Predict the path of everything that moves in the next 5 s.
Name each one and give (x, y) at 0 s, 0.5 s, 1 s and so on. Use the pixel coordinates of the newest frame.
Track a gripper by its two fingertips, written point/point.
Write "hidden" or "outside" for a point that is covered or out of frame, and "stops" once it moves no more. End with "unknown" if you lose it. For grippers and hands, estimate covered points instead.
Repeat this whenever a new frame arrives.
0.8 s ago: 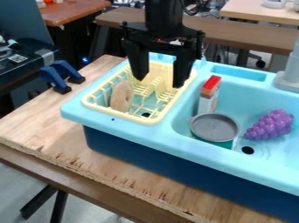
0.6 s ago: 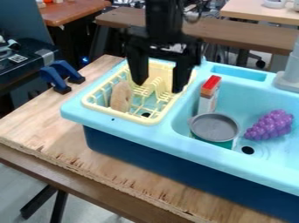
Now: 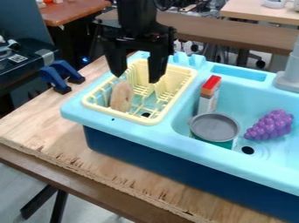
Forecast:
tan toy bagel: (121, 98) (121, 98) (121, 98) (121, 98) (121, 98) (123, 98) (134, 83) (184, 67) (247, 86) (290, 126) (275, 135)
black robot gripper: (118, 76)/(153, 83) (100, 89)/(133, 96) (98, 89)/(130, 96) (103, 92)/(133, 99) (107, 101)/(137, 108) (111, 107)/(135, 112) (125, 89)/(142, 93) (175, 68)/(193, 73) (237, 87)/(256, 92) (280, 129)/(297, 137) (265, 137)/(288, 145)

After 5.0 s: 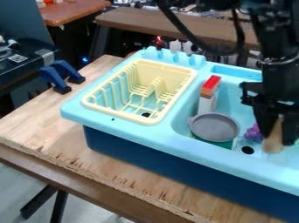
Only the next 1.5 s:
tan toy bagel: (275, 135) (261, 142) (271, 149) (287, 158)
green can with grey lid: (214, 133) (211, 133) (207, 131) (207, 131)
black robot gripper: (265, 137)/(288, 145) (251, 144)/(272, 151) (247, 147)/(282, 157) (255, 123)/(292, 133)

